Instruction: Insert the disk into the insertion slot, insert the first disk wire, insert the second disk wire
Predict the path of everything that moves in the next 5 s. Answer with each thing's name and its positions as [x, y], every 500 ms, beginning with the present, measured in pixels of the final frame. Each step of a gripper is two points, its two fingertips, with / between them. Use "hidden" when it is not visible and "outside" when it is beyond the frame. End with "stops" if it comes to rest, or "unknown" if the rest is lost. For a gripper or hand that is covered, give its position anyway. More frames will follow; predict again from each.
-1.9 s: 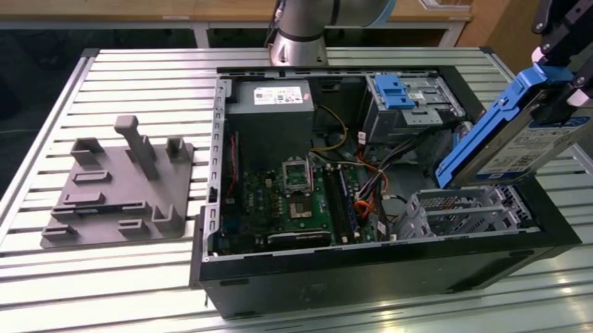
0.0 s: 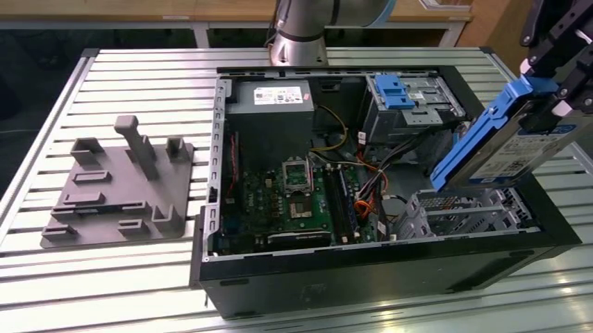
hard disk in blue caddy: [513, 138] [513, 140] [512, 142] [511, 144] [510, 146] [508, 147] [507, 149] [505, 150] [503, 152] stops
gripper: [513, 103]/[529, 125] [511, 106]/[527, 127] [511, 108]/[526, 129] [510, 110]/[525, 131] [508, 112]/[524, 133] [507, 113]/[523, 134] [504, 114]/[520, 135] [502, 117]/[517, 138] [500, 120]/[516, 140] [499, 122]/[514, 142] [498, 124]/[513, 144]

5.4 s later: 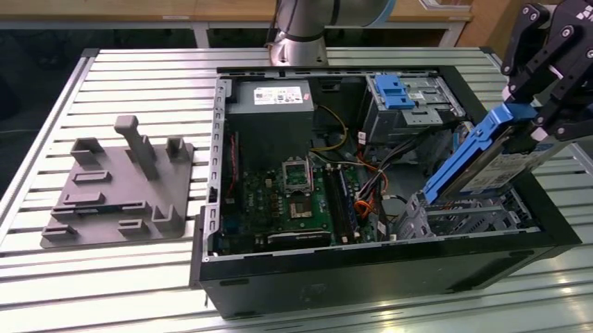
hard disk in blue caddy: [499, 156] [497, 159] [495, 161] [493, 163] [491, 164] [489, 166] [488, 166] [487, 166] [487, 166] [484, 168] [481, 172]
gripper: [497, 126]/[511, 146] [495, 128]/[510, 148] [494, 130]/[508, 150] [492, 132]/[506, 152] [490, 134]/[504, 154] [489, 136]/[502, 157] [488, 138]/[501, 158] [486, 137]/[498, 157] [485, 135]/[497, 155] [483, 136]/[495, 156] [479, 142]/[491, 162]

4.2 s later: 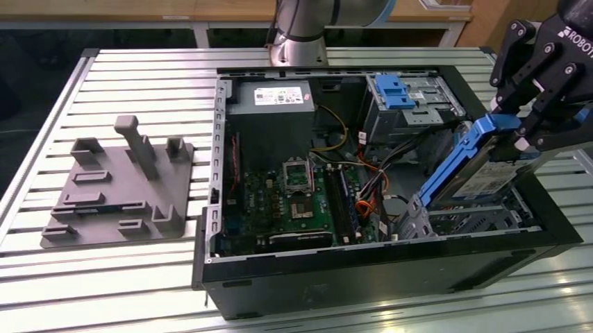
hard disk in blue caddy: [486, 166] [483, 170] [480, 174] [476, 179] [473, 184] [470, 189] [464, 196] [446, 215] [439, 223] stops
gripper: [485, 135]/[497, 155] [482, 138]/[493, 159] [478, 144]/[489, 164] [475, 149]/[486, 169] [471, 155]/[482, 174] [468, 160]/[479, 179] [464, 166]/[474, 185] [462, 165]/[475, 189] [460, 158]/[479, 195] stops

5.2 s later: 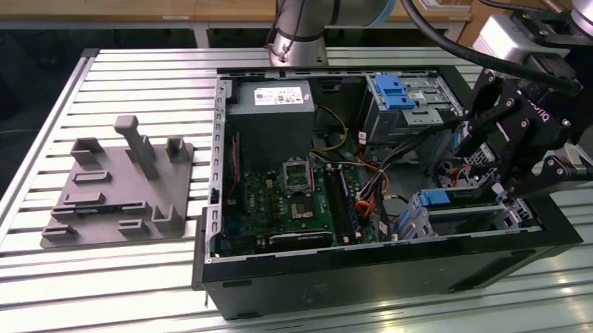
gripper: [460, 158]/[479, 195] [460, 158]/[479, 195] [460, 162]/[481, 198] [463, 169]/[486, 204] [465, 174]/[491, 207] [468, 180]/[487, 204] [470, 180]/[489, 204] [484, 180]/[504, 203] [487, 180]/[509, 203] [488, 180]/[510, 203] [484, 171]/[506, 193]

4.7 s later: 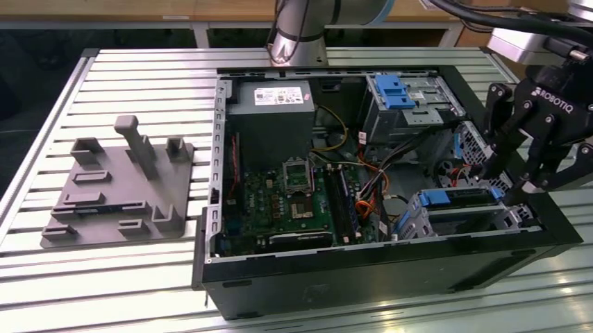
gripper: [488, 179]/[510, 202] [482, 166]/[502, 186] [481, 156]/[501, 175] [486, 155]/[506, 174] [483, 151]/[502, 171] [482, 154]/[500, 174] [480, 157]/[497, 176] [476, 157]/[493, 176] [476, 159]/[490, 175] [477, 163]/[487, 174] [476, 164]/[485, 176]

